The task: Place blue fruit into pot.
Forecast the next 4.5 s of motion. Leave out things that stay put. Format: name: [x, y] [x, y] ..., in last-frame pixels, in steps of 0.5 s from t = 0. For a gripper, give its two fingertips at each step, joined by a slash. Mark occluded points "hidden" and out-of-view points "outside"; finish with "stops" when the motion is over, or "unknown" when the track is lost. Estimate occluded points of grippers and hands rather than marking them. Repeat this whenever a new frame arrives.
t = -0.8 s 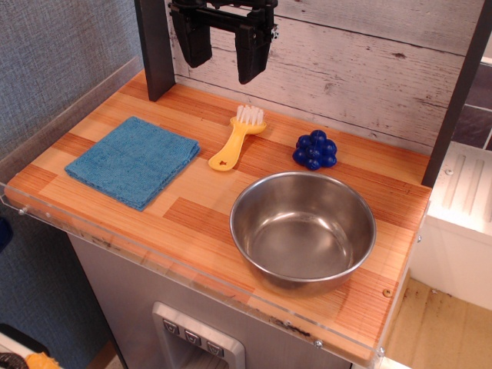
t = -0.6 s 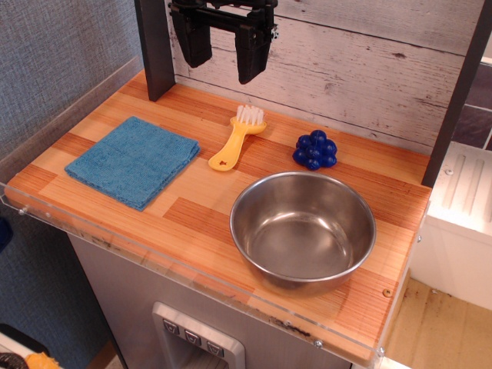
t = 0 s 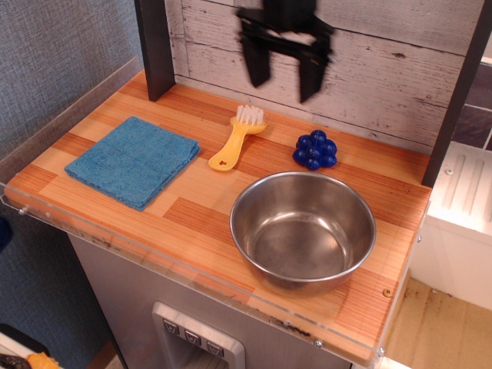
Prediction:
blue toy berry cluster: [314, 151] [314, 150] [313, 150] [314, 150] [317, 151] [339, 104] [340, 96] [308, 147] [290, 221] [296, 241]
black robot gripper: [260, 84]/[307, 100] [305, 110]/[349, 130] [286, 134]/[329, 155] [285, 150]/[325, 170] [296, 161]/[331, 177] [314, 117]/[355, 136] [312, 110]/[357, 133] [281, 160]/[327, 187] [272, 176]/[321, 208] [260, 139]/[312, 166]

